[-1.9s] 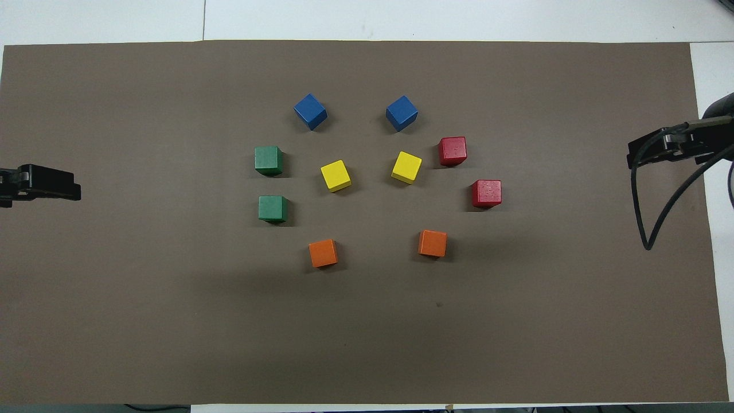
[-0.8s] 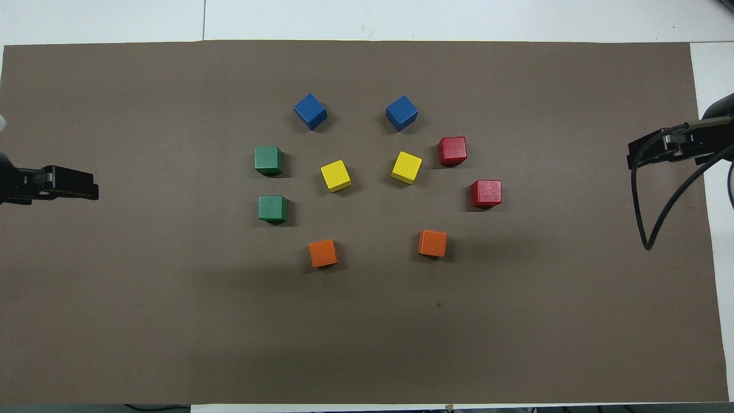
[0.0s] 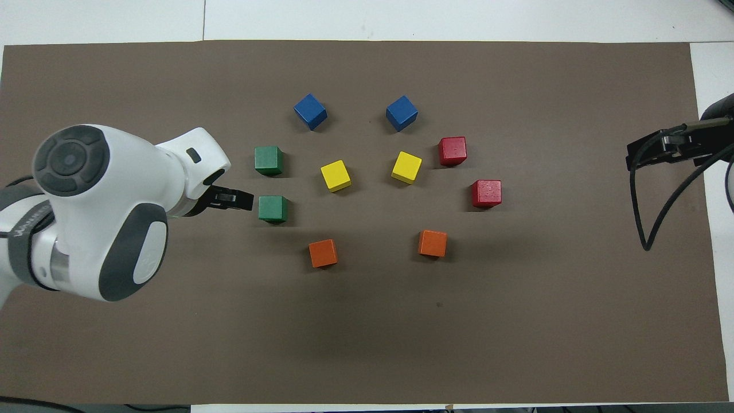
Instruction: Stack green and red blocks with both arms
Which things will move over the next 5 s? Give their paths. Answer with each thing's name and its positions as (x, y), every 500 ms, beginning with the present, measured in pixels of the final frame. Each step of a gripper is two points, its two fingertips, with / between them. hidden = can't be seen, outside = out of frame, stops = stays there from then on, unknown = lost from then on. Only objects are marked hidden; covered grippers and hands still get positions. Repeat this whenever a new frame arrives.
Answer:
green block: (272, 208) (272, 208) (272, 208) (272, 208) (272, 208) (230, 198) (133, 192) (68, 207) (73, 230) (80, 228) (83, 228)
robot's left gripper: (240, 201)/(192, 195) (267, 201)/(224, 196) (282, 204)/(241, 200) (291, 207)/(252, 203) (283, 206)/(261, 203) (261, 192)/(237, 190) (144, 184)/(116, 183) (61, 211)/(34, 209) (88, 226)/(63, 225) (96, 225)/(73, 223) (96, 225)/(72, 223)
robot's right gripper: (696, 159)/(633, 163) (696, 159)/(633, 163) (697, 159)/(634, 163) (698, 159)/(635, 163) (699, 159)/(635, 163) (699, 159)/(636, 163) (713, 159)/(651, 164) (716, 159)/(652, 164) (733, 177)/(666, 182) stops

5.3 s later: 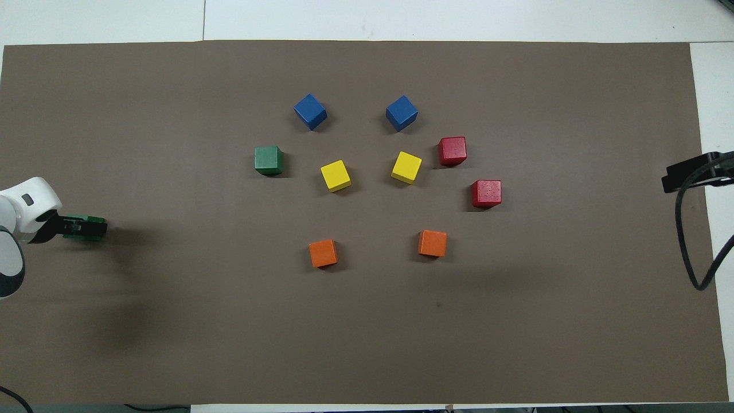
green block: (268, 159) (268, 159) (268, 159) (268, 159) (268, 159) (268, 159) (268, 159) (266, 159) (263, 158) (166, 146) (96, 158)
red block: (486, 193) (486, 193) (486, 193) (486, 193) (486, 193) (486, 193) (486, 193) (486, 193) (486, 193) (512, 178) (585, 157)
robot's left gripper: (100, 226)/(63, 222) (81, 193)/(38, 185) (181, 150)/(133, 148) (251, 156)/(208, 153) (282, 154)/(242, 151) (284, 151)/(244, 147) (289, 156)/(250, 152) (282, 158)/(256, 156) (270, 151)/(247, 150) (181, 138)/(154, 140) (91, 158)/(62, 157)
robot's right gripper: outside/(670, 184) outside/(666, 185) (676, 164)/(613, 167) (568, 149)/(520, 150) (541, 168)/(495, 171) (534, 182)/(490, 185) (527, 184)/(485, 185) (512, 186)/(471, 187) (508, 189)/(469, 190) (523, 179)/(499, 179) (620, 151)/(595, 153)

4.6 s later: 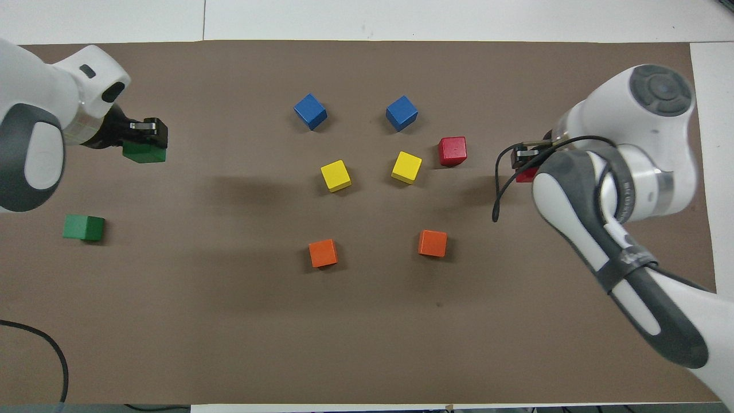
green block: (145, 147) (83, 161) (43, 200) (41, 218) (56, 222) (61, 223) (64, 224) stops
red block: (531, 168) (600, 154) (593, 170) (584, 179) (579, 180) (578, 180) hidden hidden (578, 180) stops
robot's left gripper: (160, 141)/(132, 143) (72, 163)/(43, 161) (39, 202)/(12, 199) (57, 216)/(31, 213) (73, 218)/(49, 218) (75, 218)/(51, 219) (78, 220)/(54, 221) (80, 221)/(56, 222) (80, 221)/(55, 221) (82, 217)/(39, 216) (60, 197)/(14, 195)
robot's right gripper: (547, 166)/(521, 166) (617, 155)/(592, 157) (601, 174)/(577, 177) (595, 176)/(572, 178) (591, 178)/(568, 180) (633, 160)/(589, 164) (565, 137)/(513, 134) (514, 129)/(468, 127) (484, 140)/(441, 141) (478, 147)/(438, 150) (474, 151)/(437, 154)

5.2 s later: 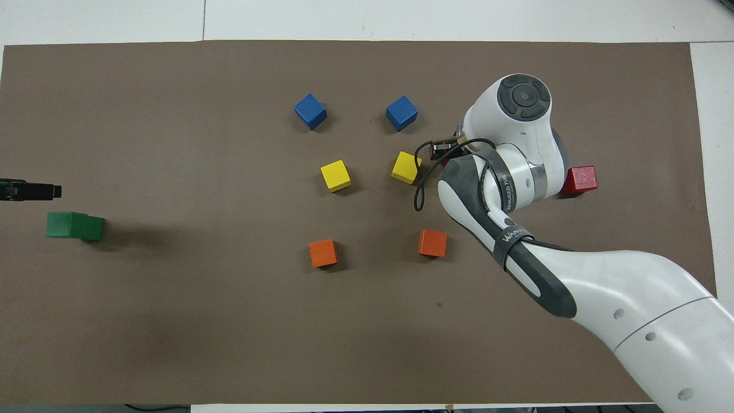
red block: (454, 154) (549, 138) (605, 160) (610, 166) (604, 171) (599, 172) (593, 172) stops
robot's left gripper: (53, 189)/(6, 186) (70, 163)/(16, 167) (69, 168)/(12, 177) (56, 183)/outside (54, 192)/outside (64, 195)/(0, 203) (65, 205)/outside (56, 200)/outside stops
robot's right gripper: (471, 154)/(441, 156) (551, 141)/(524, 142) (625, 170)/(596, 172) (627, 174)/(600, 177) (620, 178)/(594, 181) (613, 178)/(588, 181) (607, 179)/(583, 181) (604, 180)/(579, 182) (604, 180)/(580, 182) (616, 179)/(573, 183) (648, 167)/(600, 173)

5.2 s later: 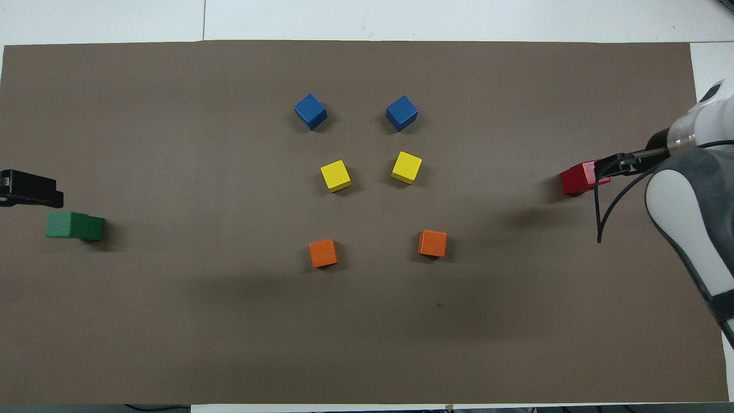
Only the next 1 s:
robot's right gripper: (663, 166)/(610, 173) (703, 184)/(642, 194) (720, 183)/(658, 190)

